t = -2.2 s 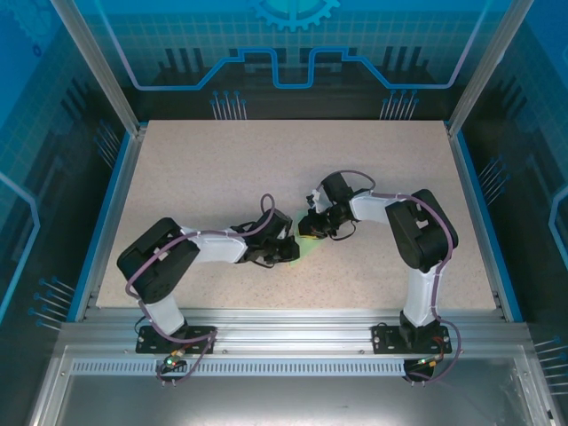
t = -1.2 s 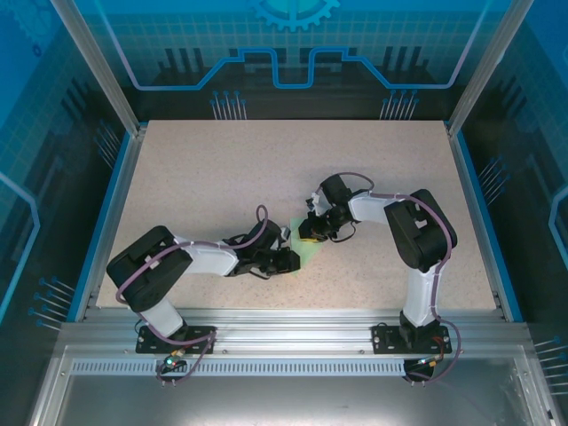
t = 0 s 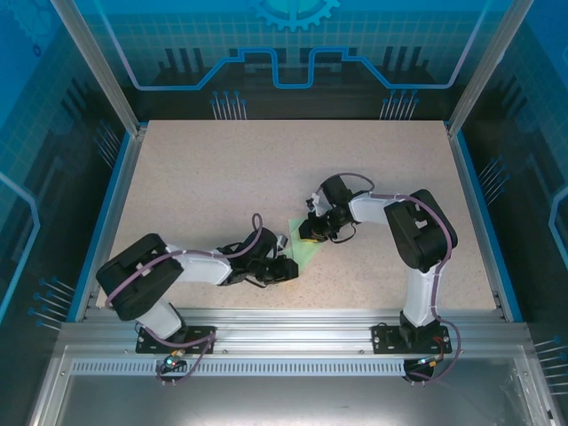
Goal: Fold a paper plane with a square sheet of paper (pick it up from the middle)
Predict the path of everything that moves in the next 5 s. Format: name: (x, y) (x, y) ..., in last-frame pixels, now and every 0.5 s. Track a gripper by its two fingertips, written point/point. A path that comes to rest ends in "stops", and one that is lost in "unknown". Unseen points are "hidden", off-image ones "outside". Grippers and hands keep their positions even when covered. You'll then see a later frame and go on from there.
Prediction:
robot's left gripper: (293, 275)/(298, 274) (294, 255)/(297, 254) (297, 259)/(299, 259) (298, 259)/(299, 259) (298, 259)/(298, 259) (298, 259)/(298, 259) (298, 259)/(298, 259) (298, 259)/(299, 259) (298, 260)/(298, 260) (291, 264)/(298, 263) (282, 260)/(295, 258)
robot's right gripper: (300, 239)/(302, 240) (300, 239)/(302, 240) (300, 239)/(302, 240) (300, 232)/(303, 232) (299, 240)/(301, 241) (300, 229)/(303, 230) (311, 212)/(313, 212) (305, 210)/(309, 211) (304, 225)/(308, 226) (319, 215)/(325, 217) (317, 237)/(325, 239)

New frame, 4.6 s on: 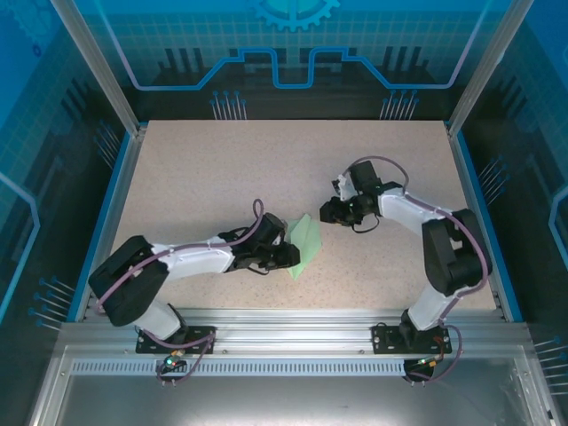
robot's right gripper: (320, 219)/(327, 221) (316, 238)/(325, 240) (315, 244)/(323, 245) (314, 246)/(322, 248) (315, 248)/(323, 249) (315, 248)/(323, 249) (314, 249)/(322, 250) (313, 249)/(321, 250) (313, 248)/(319, 249) (308, 249)/(313, 250) (308, 249)/(313, 250)

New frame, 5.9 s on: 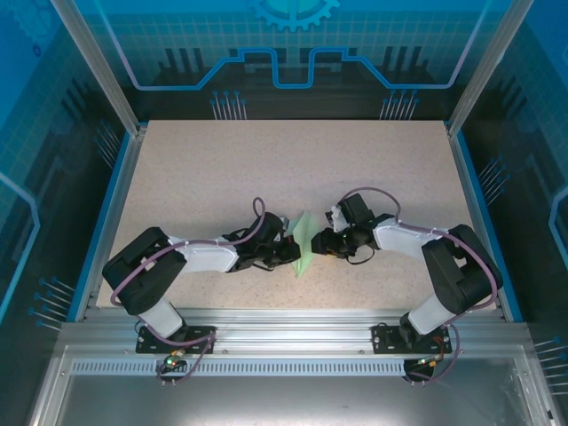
robot's left gripper: (299, 254)/(299, 254) (290, 255)/(298, 251) (307, 239)/(312, 238) (299, 251)/(304, 250) (294, 255)/(298, 254) (296, 256)/(301, 254) (295, 255)/(300, 254) (294, 254)/(299, 252) (294, 253)/(299, 252) (291, 254)/(296, 252) (289, 255)/(294, 253)
robot's right gripper: (312, 250)/(322, 253) (312, 249)/(324, 253) (318, 249)/(326, 253) (317, 250)/(325, 253) (312, 250)/(322, 254) (310, 250)/(318, 254) (308, 247)/(316, 251) (312, 233)/(322, 237) (310, 237)/(319, 241) (305, 237)/(314, 241) (306, 242)/(315, 246)

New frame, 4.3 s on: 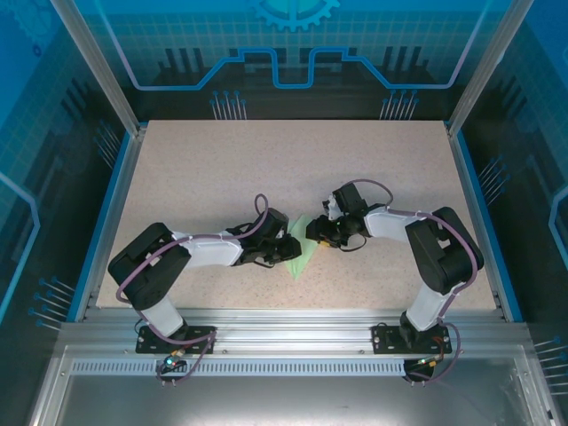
light green folded paper: (301, 244) (297, 244) (296, 244) (295, 244) (294, 244) (293, 243) (292, 243) (308, 231) (331, 232) (309, 247) (303, 250)
robot's left gripper: (294, 253)/(299, 252) (289, 255)/(294, 254) (289, 255)/(293, 253) (287, 255)/(292, 253) (287, 255)/(291, 253) (287, 255)/(291, 253) (279, 252)/(286, 249) (268, 253)/(277, 248) (253, 248)/(263, 242) (230, 251)/(241, 244) (233, 257)/(245, 250)
robot's right gripper: (306, 237)/(316, 241) (305, 241)/(315, 245) (298, 242)/(307, 247) (297, 242)/(304, 246) (293, 240)/(300, 244) (293, 242)/(297, 243) (293, 241)/(294, 241) (302, 235)/(303, 235) (338, 219)/(339, 218) (293, 254)/(303, 247) (302, 245)/(312, 243)

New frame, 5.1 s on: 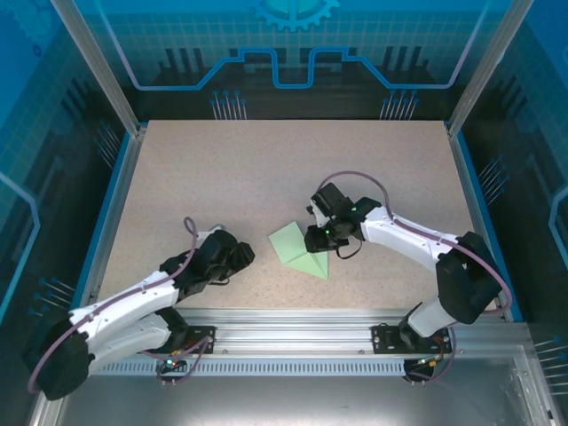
light green folded paper: (303, 250) (303, 250) (306, 249) (308, 248) (309, 248) (315, 240) (314, 240) stops
robot's left gripper: (237, 260)/(249, 252) (260, 259)/(271, 253) (276, 258)/(290, 252) (284, 261)/(301, 252) (293, 260)/(301, 255) (302, 246)/(305, 244) (300, 245)/(303, 244) (300, 246)/(304, 244) (301, 246)/(304, 244) (301, 245)/(305, 244) (291, 246)/(304, 239)
robot's right gripper: (309, 247)/(314, 247) (308, 255)/(310, 255) (317, 255)/(319, 255) (318, 255)/(320, 255) (318, 254)/(321, 254) (327, 246)/(334, 246) (319, 264)/(332, 259) (313, 271)/(324, 259) (312, 263)/(318, 255) (316, 258)/(318, 256) (315, 256)/(315, 256)

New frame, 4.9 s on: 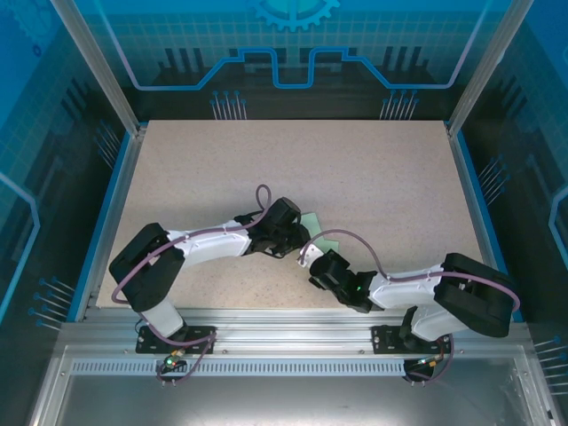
robot's left gripper: (296, 246)/(306, 241) (274, 238)/(290, 229) (286, 240)/(303, 232) (304, 233)/(322, 226) (299, 233)/(318, 224) (305, 231)/(311, 228) (305, 229)/(306, 228) (305, 229)/(306, 229) (306, 228)/(307, 228) (302, 229)/(309, 227) (284, 223)/(300, 216)
robot's right gripper: (316, 256)/(316, 256) (315, 249)/(315, 249) (319, 245)/(319, 245) (322, 246)/(322, 246) (321, 247)/(321, 247) (320, 251)/(320, 251) (317, 257)/(326, 252) (314, 259)/(323, 251) (318, 257)/(319, 256) stops

